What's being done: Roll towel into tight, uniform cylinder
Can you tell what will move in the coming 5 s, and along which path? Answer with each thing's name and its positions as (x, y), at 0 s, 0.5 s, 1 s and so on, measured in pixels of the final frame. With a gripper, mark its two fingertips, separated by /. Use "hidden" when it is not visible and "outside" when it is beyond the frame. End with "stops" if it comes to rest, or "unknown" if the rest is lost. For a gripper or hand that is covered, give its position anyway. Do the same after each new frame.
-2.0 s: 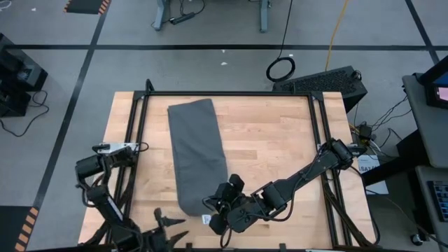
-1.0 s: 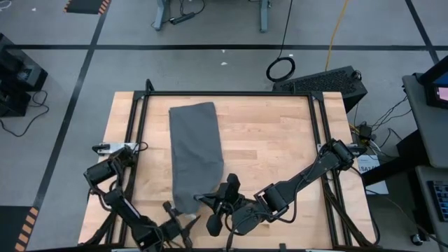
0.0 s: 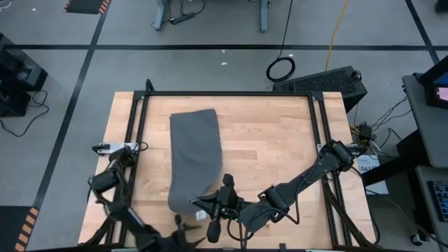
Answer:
grey towel: (195, 160) (197, 167) (196, 170) (196, 174) (198, 183) (199, 179) (199, 170) stops
robot's left gripper: (204, 227)/(207, 237) (205, 209)/(211, 218) (204, 230)/(209, 238) (199, 245)/outside (199, 241)/(203, 250) (196, 228)/(199, 238) (193, 204)/(197, 212) (195, 210)/(198, 218) (215, 212)/(214, 222) (208, 207)/(208, 215) (206, 208)/(206, 210)
robot's right gripper: (193, 199)/(193, 199) (194, 200)/(194, 200) (200, 204)/(200, 204) (211, 212)/(211, 212) (222, 228)/(222, 228) (221, 208)/(221, 208) (219, 173)/(219, 173) (219, 179)/(220, 178) (219, 181)/(220, 179) (219, 183)/(220, 181) (219, 187)/(220, 186)

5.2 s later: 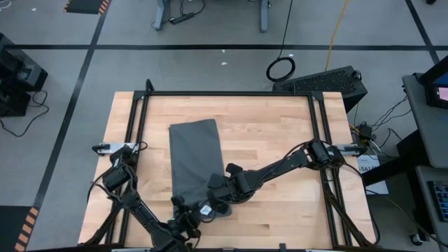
robot's left gripper: (199, 203)/(199, 204) (199, 206)/(199, 206) (200, 207)/(200, 207) (200, 207)/(200, 207) (201, 206)/(201, 206) (201, 206)/(201, 206) (203, 208)/(205, 210) (208, 202)/(211, 210) (207, 201)/(210, 209) (207, 203)/(208, 206) (208, 204)/(208, 204)
robot's right gripper: (220, 188)/(220, 187) (220, 191)/(221, 182) (217, 211)/(216, 203) (217, 210)/(215, 204) (214, 210)/(211, 204) (213, 208)/(212, 206) (214, 209)/(213, 209) (214, 209)/(214, 209) (220, 211)/(220, 211) (221, 213)/(221, 213) (224, 218)/(222, 212)

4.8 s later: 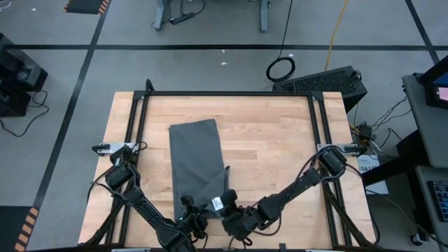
robot's left gripper: (208, 204)/(208, 204) (208, 203)/(208, 204) (208, 203)/(208, 203) (208, 203)/(208, 203) (208, 203)/(208, 203) (208, 203)/(208, 203) (211, 212)/(212, 218) (215, 207)/(215, 215) (214, 208)/(214, 208) (209, 212)/(209, 212) (205, 213)/(205, 213)
robot's right gripper: (222, 215)/(221, 213) (225, 217)/(223, 208) (220, 217)/(221, 206) (220, 218)/(221, 206) (219, 214)/(220, 207) (217, 211)/(217, 207) (217, 210)/(217, 209) (217, 212)/(217, 212) (217, 213)/(217, 212) (237, 203)/(236, 195) (236, 189)/(235, 180)

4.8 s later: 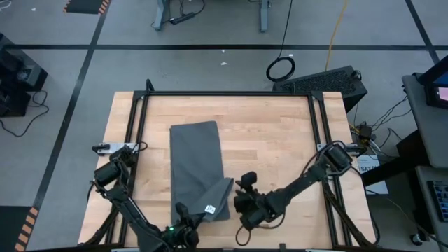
grey towel: (199, 173) (199, 173) (199, 173) (201, 167) (203, 161) (205, 157) (205, 160) (206, 164) (208, 166) (212, 164) (212, 164)
robot's left gripper: (206, 214)/(206, 214) (204, 212)/(204, 212) (204, 212)/(204, 212) (200, 202)/(200, 202) (192, 156)/(192, 156) (194, 161)/(194, 161) (206, 179)/(206, 179) (213, 209)/(213, 209) (216, 199)/(216, 199) (229, 185)/(230, 185) (221, 192)/(221, 192)
robot's right gripper: (237, 190)/(237, 182) (235, 187)/(233, 178) (230, 185)/(228, 177) (230, 183)/(230, 182) (240, 143)/(240, 143) (254, 150)/(254, 150) (254, 162)/(254, 162) (278, 186)/(278, 186) (254, 170)/(254, 170) (266, 164)/(266, 164) (263, 161)/(263, 161)

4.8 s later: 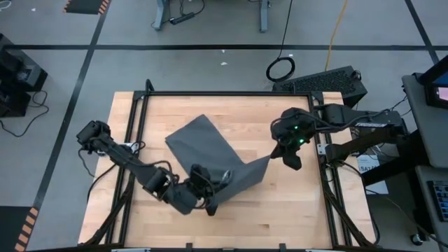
grey towel: (214, 163) (211, 167) (208, 163) (207, 160) (206, 159) (206, 158) (205, 157) (205, 157) (205, 155) stops
robot's left gripper: (226, 183)/(227, 183) (207, 187)/(207, 187) (197, 170)/(197, 170) (184, 155)/(184, 155) (179, 146)/(179, 146) (176, 143)/(177, 144) (173, 139)/(173, 139) (174, 141)/(175, 141) (173, 138)/(174, 138) (171, 135)/(171, 135) (167, 130)/(173, 132)
robot's right gripper: (270, 157)/(270, 157) (244, 154)/(244, 154) (227, 139)/(227, 139) (217, 124)/(217, 124) (213, 119)/(213, 119) (214, 116)/(214, 116) (212, 112)/(212, 112) (213, 114)/(213, 114) (213, 111)/(213, 111) (212, 111)/(212, 110) (213, 111)/(215, 106)

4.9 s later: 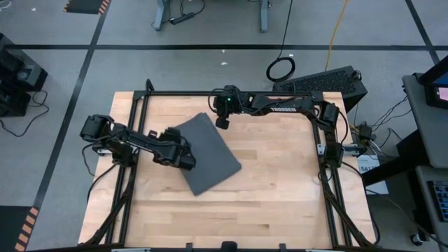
robot's left gripper: (168, 131)/(172, 133) (168, 137)/(177, 139) (170, 129)/(177, 131) (167, 131)/(174, 134) (163, 132)/(170, 137) (158, 142)/(164, 146) (162, 139)/(169, 143) (165, 133)/(173, 138) (168, 136)/(172, 139) (172, 132)/(173, 132) (180, 129)/(180, 129)
robot's right gripper: (213, 111)/(214, 107) (218, 134)/(219, 130) (225, 169)/(226, 165) (236, 177)/(237, 175) (237, 177)/(238, 177) (230, 166)/(230, 166) (231, 172)/(231, 171) (231, 173)/(231, 172) (231, 172)/(231, 172) (229, 175)/(230, 174) (216, 165)/(216, 165)

